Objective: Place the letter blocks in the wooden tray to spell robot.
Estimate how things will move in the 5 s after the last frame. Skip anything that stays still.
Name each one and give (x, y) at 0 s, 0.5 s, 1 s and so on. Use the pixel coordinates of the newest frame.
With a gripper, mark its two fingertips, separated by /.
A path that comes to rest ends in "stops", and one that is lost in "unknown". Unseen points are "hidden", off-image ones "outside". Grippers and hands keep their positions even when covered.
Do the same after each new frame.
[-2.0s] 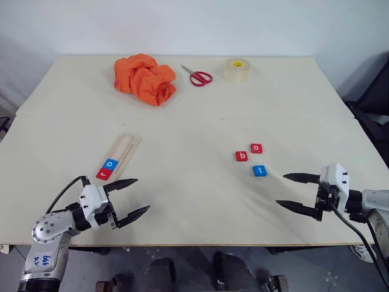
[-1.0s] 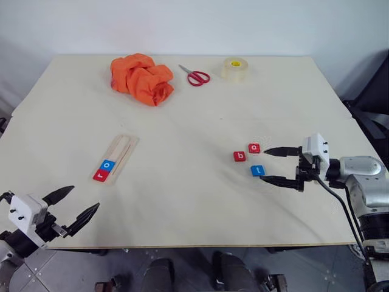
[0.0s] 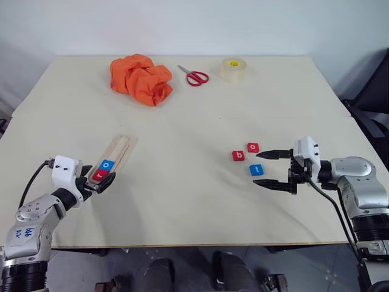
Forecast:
wooden tray: (115, 159) (113, 159) (147, 170) (187, 183) (203, 190) stops
red letter r block: (101, 175) (99, 173) (130, 178) (164, 184) (180, 187) stops
blue letter o block: (107, 165) (106, 163) (139, 172) (176, 182) (192, 187) stops
left gripper: (93, 165)/(115, 172) (94, 168)/(115, 173) (129, 171)/(142, 184) (169, 175)/(173, 196) (180, 173)/(181, 200) (163, 170)/(164, 199) (153, 172)/(153, 202) (156, 175)/(155, 205) (160, 176)/(159, 207) (162, 178)/(160, 210) (161, 178)/(160, 210)
right gripper: (255, 156)/(252, 181) (256, 153)/(252, 178) (263, 158)/(259, 184) (272, 165)/(266, 192) (280, 164)/(270, 190) (283, 161)/(266, 180) (270, 160)/(249, 173) (251, 152)/(229, 163) (242, 152)/(221, 158) (237, 152)/(219, 156) (240, 152)/(227, 156)

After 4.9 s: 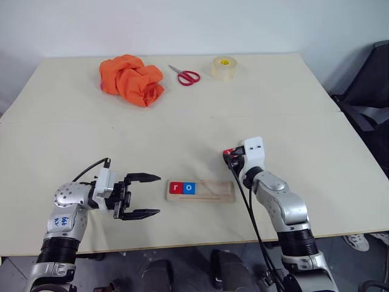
red letter b block: (229, 153) (252, 164) (259, 181) (262, 192) (263, 192) (263, 191) (243, 180) (225, 181) (209, 185) (203, 188) (204, 187)
left gripper: (162, 179)/(160, 210) (160, 177)/(159, 207) (163, 176)/(162, 206) (163, 177)/(162, 208) (156, 185)/(155, 216) (153, 192)/(152, 227) (154, 185)/(153, 217) (155, 184)/(155, 216) (156, 185)/(156, 218) (157, 185)/(157, 218) (157, 182)/(158, 214)
right gripper: (235, 150)/(223, 155) (260, 161)/(244, 163) (264, 176)/(248, 177) (267, 183)/(249, 187) (265, 176)/(258, 199) (261, 182)/(259, 198) (240, 173)/(238, 186) (222, 174)/(220, 187) (206, 178)/(204, 191) (199, 177)/(197, 194) (197, 175)/(197, 190)

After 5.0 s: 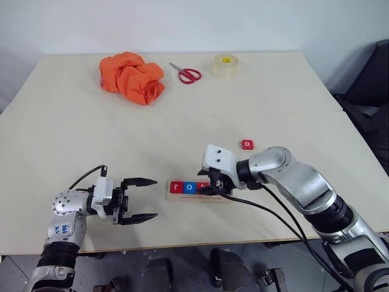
red letter o block: (250, 146) (250, 146) (250, 146) (250, 146) (250, 146) (250, 146) (252, 144) (254, 139) (254, 135) (250, 133) (247, 131)
left gripper: (157, 182)/(158, 214) (158, 182)/(159, 214) (159, 182)/(160, 214) (160, 181)/(161, 212) (161, 178)/(162, 209) (161, 175)/(162, 205) (161, 175)/(162, 205) (160, 178)/(161, 209) stops
right gripper: (197, 175)/(197, 190) (198, 180)/(198, 195) (199, 186)/(199, 200) (221, 179)/(217, 198) (272, 162)/(257, 182) (289, 154)/(269, 169) (276, 147)/(257, 159) (260, 141)/(243, 150) (250, 136)/(235, 143) (247, 128)/(231, 135) (247, 126)/(231, 133)

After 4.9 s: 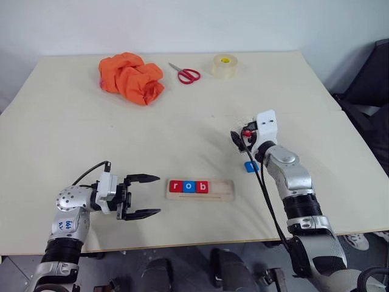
red letter o block: (247, 131) (247, 131) (247, 131) (245, 131) (244, 131) (241, 132) (244, 147) (253, 173) (259, 188) stops
left gripper: (160, 178)/(161, 209) (161, 178)/(162, 209) (160, 179)/(162, 211) (159, 180)/(161, 212) (157, 181)/(160, 213) (157, 180)/(160, 212) (159, 180)/(162, 212) (161, 181)/(162, 213) (164, 181)/(163, 212) (165, 181)/(165, 213) (163, 189)/(165, 222)
right gripper: (246, 124)/(230, 131) (249, 134)/(234, 141) (252, 132)/(239, 140) (252, 126)/(237, 137) (251, 125)/(235, 138) (247, 129)/(237, 138) (251, 146)/(239, 152) (261, 172)/(248, 177) (265, 186)/(253, 192) (270, 180)/(249, 191) (265, 177)/(252, 195)

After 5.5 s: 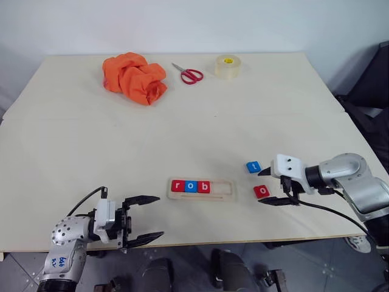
red letter o block: (261, 192) (261, 192) (260, 189) (257, 185) (252, 183) (256, 187) (258, 190) (259, 191) (259, 192) (255, 194) (257, 191)
left gripper: (160, 198)/(164, 232) (160, 192)/(165, 225) (162, 190)/(167, 223) (162, 191)/(167, 224) (166, 185)/(171, 217) (170, 185)/(172, 217) (170, 185)/(172, 217) (169, 186)/(172, 219) (168, 190)/(172, 223) (168, 190)/(173, 223) (170, 187)/(174, 219)
right gripper: (258, 175)/(258, 201) (256, 177)/(257, 202) (258, 177)/(258, 197) (257, 177)/(257, 192) (254, 177)/(251, 190) (260, 182)/(252, 193) (268, 180)/(255, 198) (267, 177)/(257, 201) (258, 179)/(256, 201) (256, 188)/(252, 200) (261, 185)/(252, 195)

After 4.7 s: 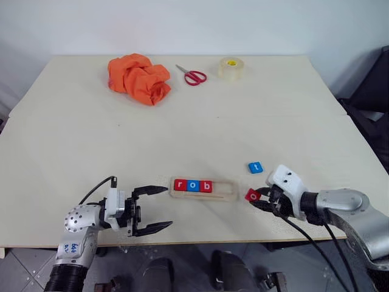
red letter o block: (253, 196) (260, 187) (258, 190) (258, 190) (257, 190) (253, 189) (233, 184) (219, 183) (219, 186) stops
left gripper: (168, 189)/(173, 221) (171, 185)/(174, 217) (171, 185)/(174, 217) (168, 185)/(173, 218) (164, 187)/(169, 220) (162, 187)/(166, 220) (160, 185)/(161, 218) (156, 182)/(157, 214) (155, 182)/(156, 214) (155, 181)/(157, 212) (157, 178)/(159, 209)
right gripper: (256, 190)/(249, 202) (264, 181)/(254, 191) (265, 176)/(246, 191) (263, 179)/(251, 195) (256, 182)/(254, 196) (251, 182)/(252, 195) (233, 177)/(231, 191) (218, 175)/(216, 192) (216, 176)/(215, 199) (224, 172)/(221, 198) (273, 173)/(258, 192)

